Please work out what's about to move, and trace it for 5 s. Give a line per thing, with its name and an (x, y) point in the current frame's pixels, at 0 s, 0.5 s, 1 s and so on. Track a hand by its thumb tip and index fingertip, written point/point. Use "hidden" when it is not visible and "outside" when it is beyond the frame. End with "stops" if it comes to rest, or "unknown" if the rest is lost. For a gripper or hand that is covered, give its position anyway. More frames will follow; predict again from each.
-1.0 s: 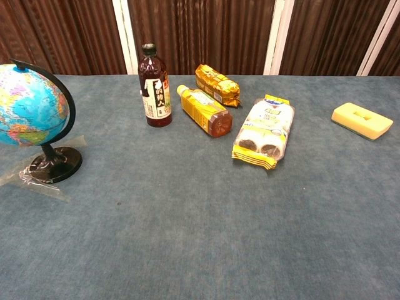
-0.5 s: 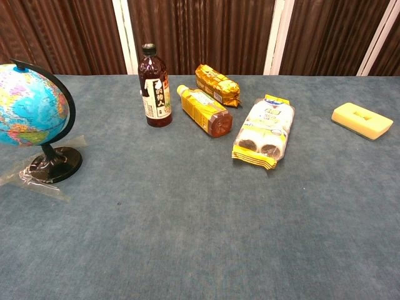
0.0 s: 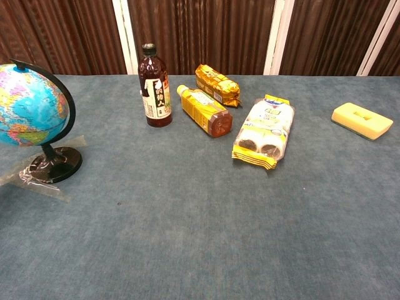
left robot hand: outside (14, 95)/(6, 28) (6, 92)/(2, 37) outside outside outside outside outside outside (2, 81)/(1, 26) (11, 96)/(7, 41)

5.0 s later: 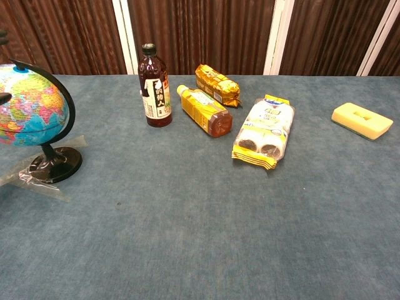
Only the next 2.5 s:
left robot hand: (11, 96)/(7, 41) (4, 95)/(0, 44) outside outside outside outside

